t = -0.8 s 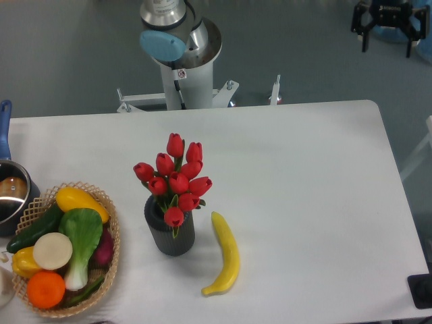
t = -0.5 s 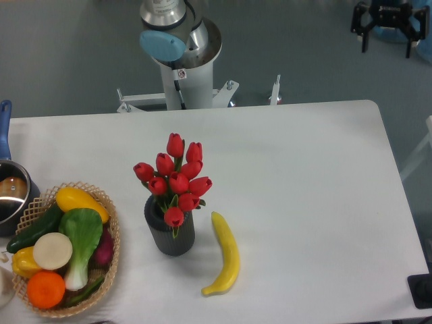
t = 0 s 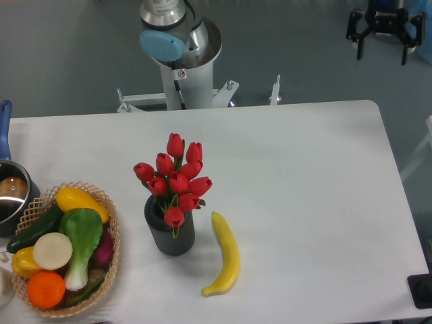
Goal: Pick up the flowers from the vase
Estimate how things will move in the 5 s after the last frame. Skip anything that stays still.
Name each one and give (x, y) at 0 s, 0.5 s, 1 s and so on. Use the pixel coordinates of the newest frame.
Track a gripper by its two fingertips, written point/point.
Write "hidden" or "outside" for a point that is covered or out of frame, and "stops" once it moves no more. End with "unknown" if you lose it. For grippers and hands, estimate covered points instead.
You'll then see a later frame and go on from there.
dark gray ribbed vase: (170, 225) (170, 225) (177, 218) (181, 215) stops
gripper: (403, 62)/(361, 58) (395, 72)/(352, 71) (379, 86)/(337, 83) (363, 101)/(320, 95) (338, 120)/(297, 110) (296, 141)/(258, 126) (273, 148)/(236, 129) (254, 167)/(219, 145) (230, 185)/(198, 159) (206, 198)/(178, 169) (199, 201)/(172, 171)

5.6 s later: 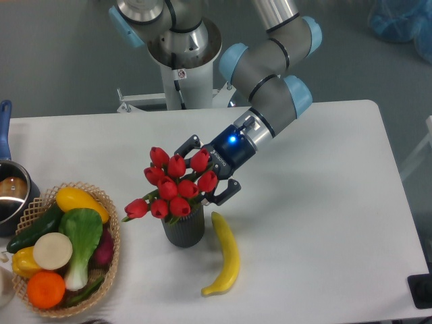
red tulip bouquet: (175, 188) (174, 192) (171, 197) (176, 198) (179, 198) (177, 185) (168, 160) (182, 155) (195, 150) (239, 175) (306, 174)
dark gray ribbed vase: (182, 217) (182, 217) (178, 218) (174, 219) stops
gripper: (190, 208)/(168, 181) (187, 207)/(170, 186) (182, 204)/(171, 190) (185, 202)/(174, 189) (188, 200)/(177, 187) (186, 189)/(173, 175) (174, 166)/(160, 152) (177, 157)/(162, 143) (190, 152)/(175, 137) (255, 147)/(237, 134) (311, 145)/(302, 140)

